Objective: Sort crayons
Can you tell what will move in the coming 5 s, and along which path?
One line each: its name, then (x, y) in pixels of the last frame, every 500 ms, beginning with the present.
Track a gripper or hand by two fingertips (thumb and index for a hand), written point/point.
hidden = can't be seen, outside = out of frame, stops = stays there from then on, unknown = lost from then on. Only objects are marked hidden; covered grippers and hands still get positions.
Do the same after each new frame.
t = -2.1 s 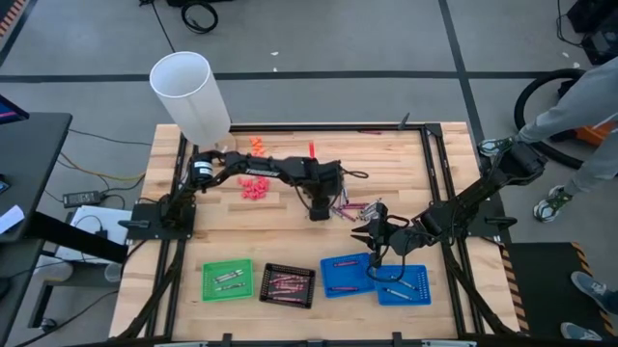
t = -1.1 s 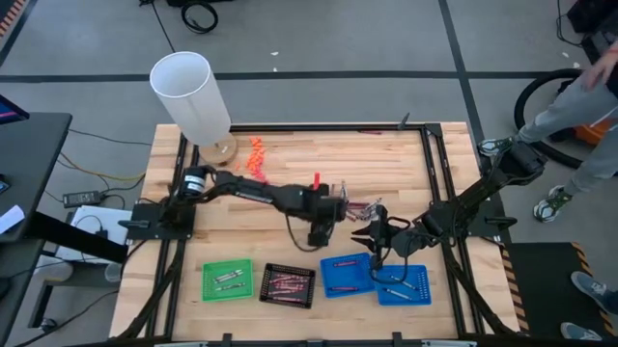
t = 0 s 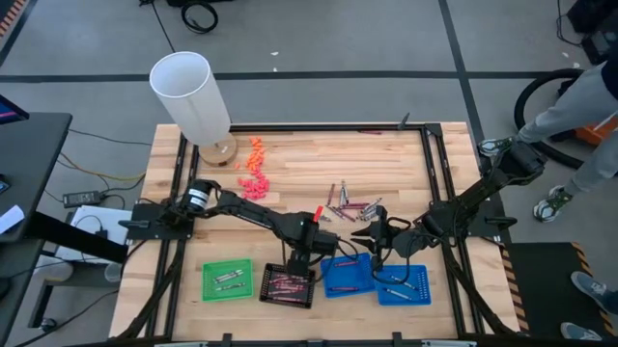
person's hand: outside (577, 61)/(561, 62) outside outside outside (616, 55)/(609, 57) stops
robot's left gripper: (306, 241)/(304, 252) (305, 240)/(303, 250) (304, 237)/(302, 247) (301, 238)/(301, 242) (296, 235)/(296, 236) (284, 245)/(284, 246) (267, 266)/(267, 266) (245, 276)/(245, 277) (226, 275)/(226, 276) (221, 268)/(222, 277) (251, 243)/(250, 253)

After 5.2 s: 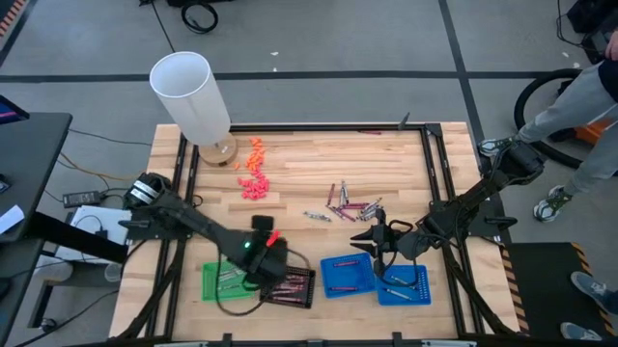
robot's left gripper: (269, 239)/(269, 250) (308, 216)/(308, 226) (320, 215)/(319, 225) (323, 204)/(323, 213) (321, 207)/(320, 215) (317, 208)/(316, 216) (313, 212)/(313, 212) (303, 216)/(303, 216) (277, 238)/(277, 239) (252, 254)/(252, 255) (236, 268)/(236, 269)

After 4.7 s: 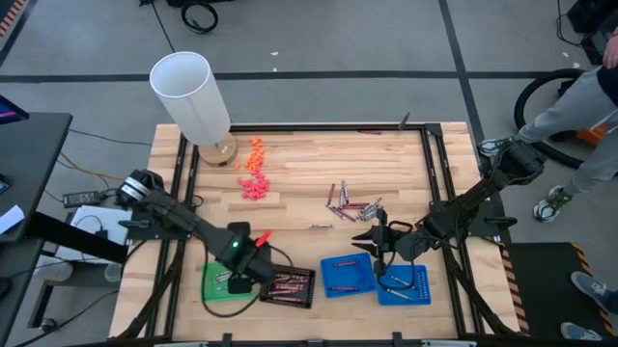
person's hand: (613, 67)/(604, 67) (613, 67)/(604, 67) (613, 67)/(604, 67) (614, 66)/(605, 66) (613, 65)/(604, 65) (605, 66)/(595, 67) (596, 67)/(586, 70) (591, 66)/(580, 70) (596, 58)/(586, 61) (588, 49)/(577, 51) outside
robot's left gripper: (243, 258)/(243, 259) (231, 272)/(231, 274) (225, 276)/(227, 282) (238, 265)/(239, 271) (267, 251)/(267, 257) (297, 233)/(297, 239) (315, 221)/(315, 226) (322, 220)/(322, 225) (322, 225)/(322, 230) (320, 228)/(320, 228) (307, 227)/(307, 228)

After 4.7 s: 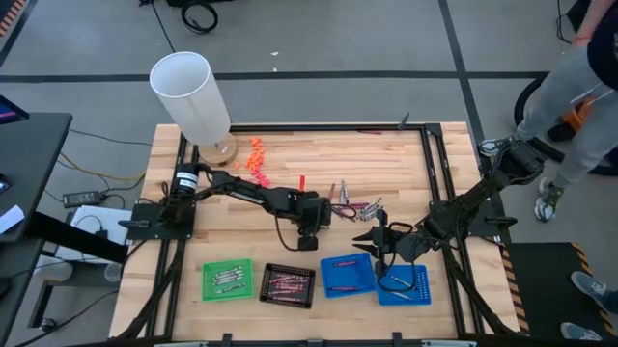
gray crayon: (320, 227) hidden hidden hidden hidden hidden hidden (231, 280) stops
person's hand: (582, 45)/(572, 46) outside outside outside (589, 51)/(579, 52) (584, 55)/(574, 56) (599, 68)/(588, 68) (604, 66)/(593, 66) stops
robot's left gripper: (317, 228)/(317, 228) (300, 230)/(300, 231) (280, 242)/(280, 243) (258, 258)/(258, 259) (236, 274)/(236, 275) (224, 279)/(226, 284) (238, 273)/(239, 281) (269, 227)/(270, 234) (292, 215)/(292, 222) (301, 207)/(300, 213) (308, 197)/(307, 204)
robot's right gripper: (353, 244)/(353, 239) (352, 244)/(353, 239) (352, 245)/(353, 239) (352, 246)/(353, 240) (352, 246)/(353, 241) (347, 240)/(347, 235) (347, 235)/(348, 230) (350, 221)/(351, 217) (353, 210)/(354, 206) (352, 200)/(354, 195) (344, 195)/(347, 191)

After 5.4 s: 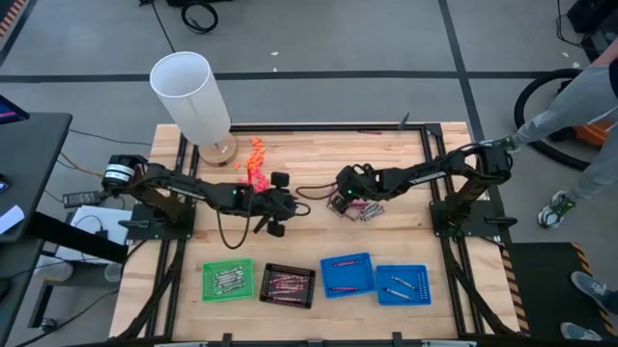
robot's left gripper: (299, 198)/(299, 206) (279, 193)/(280, 200) (275, 190)/(276, 197) (280, 202)/(280, 209) (283, 212)/(283, 219) (279, 216)/(279, 223) (281, 220)/(281, 227) (283, 214)/(283, 222) (287, 209)/(287, 217) (293, 203)/(293, 211) (294, 199)/(295, 207)
robot's right gripper: (340, 188)/(344, 184) (341, 181)/(345, 178) (343, 185)/(346, 182) (344, 185)/(345, 184) (340, 184)/(341, 182) (336, 203)/(337, 201) (338, 252)/(339, 249) (363, 274)/(363, 272) (379, 280)/(379, 278) (395, 283)/(396, 280) (395, 282)/(397, 276)

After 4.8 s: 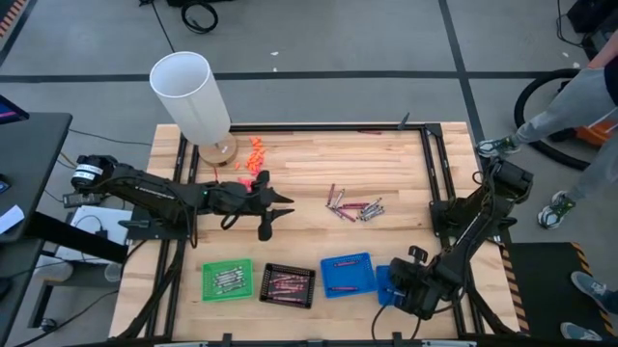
person's hand: (598, 67)/(587, 68) (599, 67)/(588, 68) (601, 68)/(590, 69) (603, 69)/(593, 70) (601, 73)/(592, 75) (593, 81)/(584, 85) (577, 85)/(568, 90) (518, 75)/(510, 79) outside outside outside
robot's left gripper: (294, 202)/(295, 210) (294, 198)/(295, 209) (294, 198)/(295, 208) (297, 194)/(298, 205) (301, 184)/(304, 196) (305, 195)/(307, 207) (309, 213)/(307, 225) stops
robot's right gripper: (396, 282)/(397, 278) (392, 279)/(394, 272) (385, 272)/(387, 265) (369, 240)/(372, 234) (374, 217)/(377, 211) (359, 208)/(362, 203) (344, 196)/(346, 191) (333, 197)/(334, 191) (336, 206)/(335, 198) stops

